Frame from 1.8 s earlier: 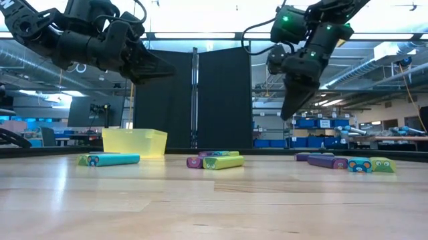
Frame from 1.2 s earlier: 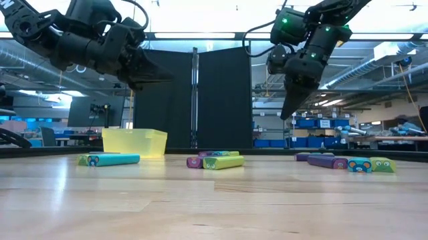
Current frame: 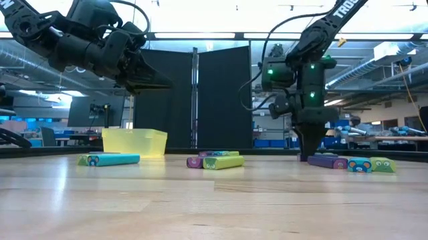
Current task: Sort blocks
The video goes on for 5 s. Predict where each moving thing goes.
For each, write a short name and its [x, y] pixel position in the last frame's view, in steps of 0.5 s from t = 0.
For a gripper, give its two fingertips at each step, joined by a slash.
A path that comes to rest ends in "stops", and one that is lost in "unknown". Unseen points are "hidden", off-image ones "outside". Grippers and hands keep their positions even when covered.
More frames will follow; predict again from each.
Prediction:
purple block: [314, 157] [307, 150] [221, 74] [215, 50] [209, 31] [208, 38] [195, 41] [146, 39] [102, 35] hidden hidden
robot's left gripper: [171, 85]/[171, 83] [173, 81]/[172, 78] [175, 67]/[173, 62] [198, 45]/[196, 34] [217, 35]/[216, 21] [218, 34]/[218, 28] [209, 42]/[208, 37] [165, 46]/[159, 42] [43, 53]/[20, 45] outside outside
robot's right gripper: [309, 161]/[305, 160] [293, 149]/[291, 149] [212, 54]/[212, 58] [206, 18]/[207, 24] [206, 13]/[207, 19] [206, 18]/[207, 24] [207, 30]/[211, 35] [212, 52]/[217, 53] [213, 56]/[218, 58] stops

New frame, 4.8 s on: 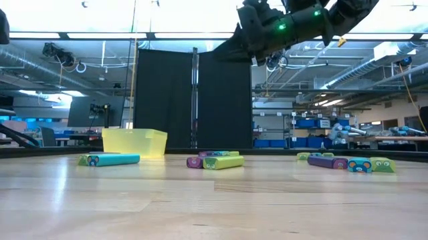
robot's left gripper: outside outside outside outside outside outside outside [20, 48]/[20, 48] [113, 51]/[113, 51] [164, 67]/[164, 67] [185, 49]/[185, 49]
robot's right gripper: [212, 54]/[217, 58] [213, 55]/[217, 59] [213, 55]/[217, 59] [213, 56]/[217, 59] [213, 57]/[217, 60] [215, 59]/[215, 59] [215, 59]/[216, 60] [215, 60]/[216, 60] [221, 73]/[221, 73] [227, 84]/[227, 84] [226, 84]/[227, 84]

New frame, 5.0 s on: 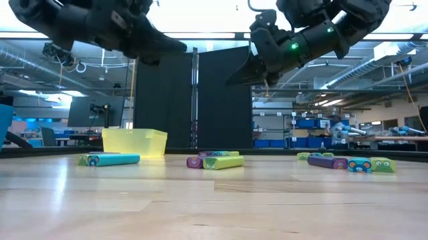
robot's left gripper: [185, 49]/[185, 49] [200, 47]/[199, 46] [201, 47]/[201, 47] [199, 63]/[199, 63] [196, 96]/[196, 96] [198, 101]/[198, 100] [198, 100]/[198, 100] [198, 100]/[198, 100] [200, 98]/[200, 98] [199, 101]/[200, 101] [197, 106]/[197, 106]
robot's right gripper: [226, 84]/[227, 84] [227, 86]/[228, 86] [227, 86]/[227, 86] [229, 90]/[229, 90] [230, 92]/[231, 92] [231, 93]/[231, 93] [231, 93]/[231, 93] [231, 93]/[231, 93] [232, 96]/[233, 96] [237, 105]/[238, 106] [247, 107]/[248, 107]

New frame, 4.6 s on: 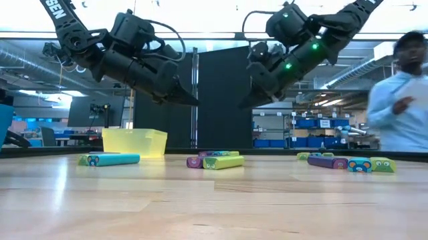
robot's left gripper: [198, 103]/[198, 103] [197, 106]/[197, 106] [196, 108]/[196, 108] [195, 109]/[195, 109] [195, 110]/[195, 110] [194, 111]/[195, 111] [194, 111]/[194, 111] [190, 111]/[190, 111] [175, 107]/[175, 107] [188, 95]/[188, 95] [189, 96]/[189, 96]
robot's right gripper: [240, 109]/[240, 109] [253, 108]/[253, 108] [286, 125]/[286, 124] [297, 138]/[298, 138] [301, 143]/[301, 143] [300, 144]/[300, 143] [301, 144]/[302, 144] [302, 144]/[302, 144] [300, 144]/[300, 144] [329, 90]/[329, 90] outside

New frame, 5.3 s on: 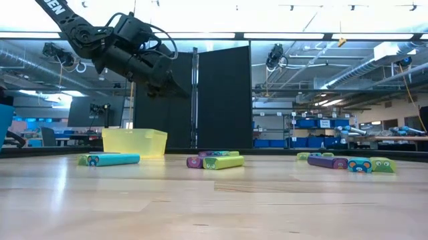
purple block: hidden hidden hidden hidden hidden hidden hidden [229, 47] [215, 50] [210, 47] [209, 49]
teal block: hidden hidden hidden hidden hidden hidden hidden [229, 47] [215, 50] [210, 47] [209, 49]
robot's left gripper: [188, 96]/[188, 96] [188, 96]/[188, 96] [188, 97]/[188, 97] [188, 97]/[188, 97] [188, 97]/[188, 97] [189, 94]/[189, 94] [199, 79]/[199, 79] [204, 60]/[203, 60] [205, 62]/[204, 56] [212, 53]/[210, 45] [212, 49]/[212, 46]
robot's right gripper: outside outside outside outside outside outside [355, 48]/[358, 50] [236, 42]/[237, 44] [213, 50]/[213, 52] [211, 43]/[211, 46] [211, 40]/[210, 43]

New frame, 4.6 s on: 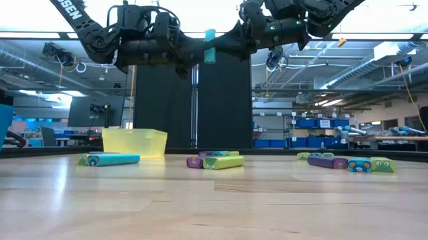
purple block: [210, 46] [209, 50] [207, 54] [167, 85] [142, 121] [138, 131] [137, 139] hidden hidden hidden hidden
teal block: [210, 46] [209, 50] [207, 54] [167, 85] [142, 121] [138, 131] [137, 139] hidden hidden hidden hidden
robot's left gripper: [212, 52]/[211, 44] [212, 49]/[212, 47] [209, 59]/[209, 57] [164, 91]/[165, 90] [138, 125]/[139, 125] [133, 135]/[134, 136] [136, 144]/[137, 145] [144, 134]/[147, 135] [158, 126]/[159, 126] [177, 110]/[177, 110] [190, 91]/[191, 90]
robot's right gripper: [211, 43]/[211, 45] [211, 41]/[211, 44] [217, 39]/[219, 47] [240, 68]/[242, 70] [244, 75]/[244, 75] [245, 75]/[245, 76] [245, 75]/[245, 75] [243, 76]/[243, 77] [254, 106]/[254, 106] [254, 107]/[254, 107] [257, 110]/[257, 111]

